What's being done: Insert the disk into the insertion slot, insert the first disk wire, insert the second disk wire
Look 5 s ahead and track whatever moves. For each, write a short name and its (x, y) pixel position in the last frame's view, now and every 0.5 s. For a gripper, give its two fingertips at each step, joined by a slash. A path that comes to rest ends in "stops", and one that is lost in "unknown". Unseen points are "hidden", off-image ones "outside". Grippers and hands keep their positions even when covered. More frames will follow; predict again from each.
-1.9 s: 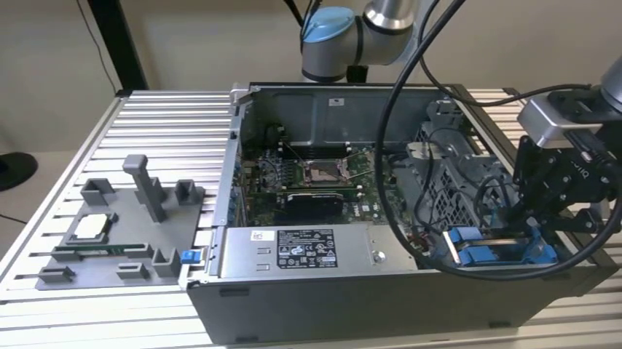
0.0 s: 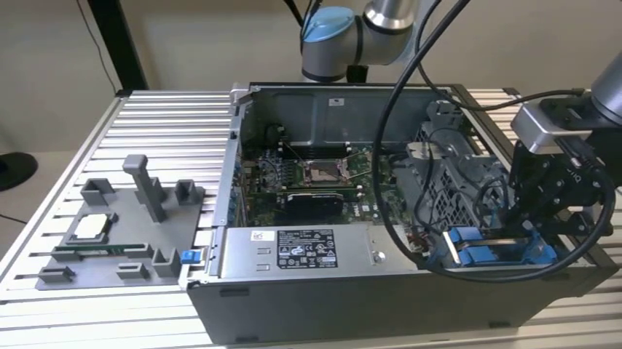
gripper: (515, 228)/(515, 228) (504, 196)/(540, 253) (504, 195)/(541, 253) (506, 193)/(543, 251) (508, 189)/(547, 247) (512, 183)/(552, 241) (516, 176)/(558, 235) (520, 171)/(562, 230) (520, 171)/(563, 229) (527, 170)/(571, 229) (529, 171)/(574, 230)

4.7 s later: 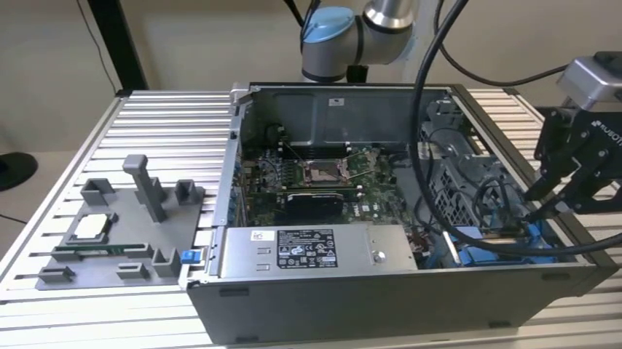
gripper: (529, 171)/(573, 229) (530, 172)/(575, 230) (534, 172)/(579, 231) (534, 173)/(580, 232) (535, 176)/(581, 236) (534, 177)/(580, 238) (535, 175)/(579, 235) (536, 173)/(578, 234) (537, 169)/(577, 231) (540, 170)/(579, 233) (543, 172)/(581, 237)

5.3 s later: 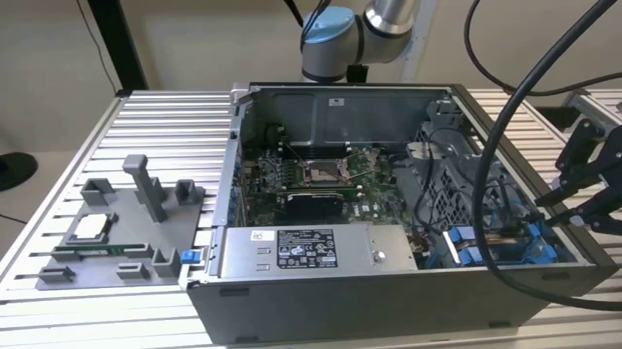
dark disk data cable: (497, 207) (497, 207) (497, 207) (497, 207) (497, 207) (497, 207) (497, 205) (497, 202) (497, 198) (494, 194) (491, 192)
gripper: (544, 175)/(582, 241) (541, 178)/(579, 244) (539, 180)/(575, 245) (544, 215)/(544, 215) (543, 215)/(543, 215) (542, 214)/(542, 214) (541, 211)/(541, 211) (544, 204)/(544, 204) (546, 199)/(546, 199) (543, 195)/(543, 195) (538, 193)/(538, 193)

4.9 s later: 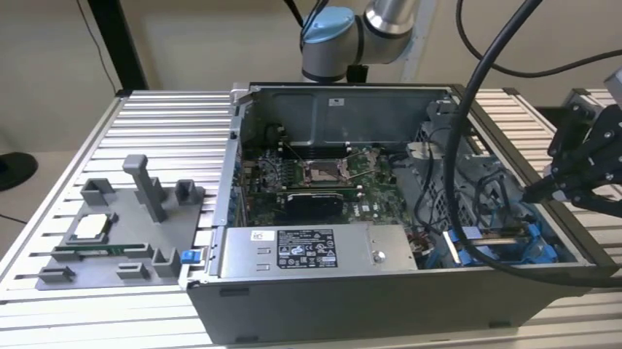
dark disk data cable: (492, 192) (489, 191) (487, 190) (484, 189) (481, 189) (479, 191) (478, 194) (479, 196) (480, 198) stops
gripper: (539, 193)/(539, 193) (534, 192)/(534, 192) (529, 190)/(529, 190) (523, 190)/(523, 190) (517, 190)/(517, 190) (514, 191)/(514, 191) (513, 196)/(513, 196) (516, 204)/(516, 204) (519, 212)/(519, 212) stops

